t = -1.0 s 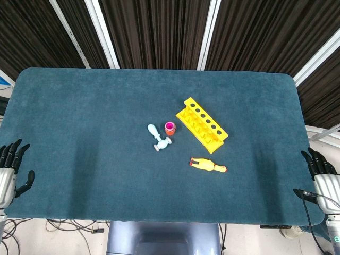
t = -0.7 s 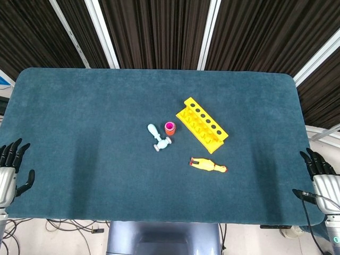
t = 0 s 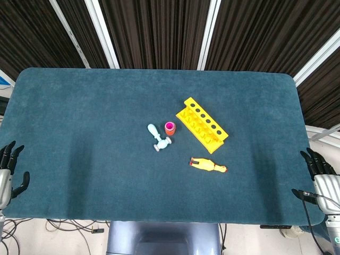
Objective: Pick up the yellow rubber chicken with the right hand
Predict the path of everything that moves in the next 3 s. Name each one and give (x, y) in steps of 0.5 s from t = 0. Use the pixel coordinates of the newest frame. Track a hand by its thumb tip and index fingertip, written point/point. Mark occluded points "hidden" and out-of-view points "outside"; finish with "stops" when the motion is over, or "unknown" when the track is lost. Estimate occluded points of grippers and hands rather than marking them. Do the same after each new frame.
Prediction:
yellow rubber chicken: (208, 165) (208, 165) (208, 165) (208, 165) (208, 165) (210, 163) (223, 162)
left robot hand: (27, 172)/(24, 146) (27, 171)/(24, 145) (26, 169)/(23, 143) (25, 167)/(22, 142) stops
right robot hand: (292, 190)/(301, 151) (279, 191)/(285, 152) (246, 176)/(245, 144) (221, 175)/(220, 150) (209, 173)/(208, 155) (208, 168)/(208, 155) (221, 166)/(222, 155)

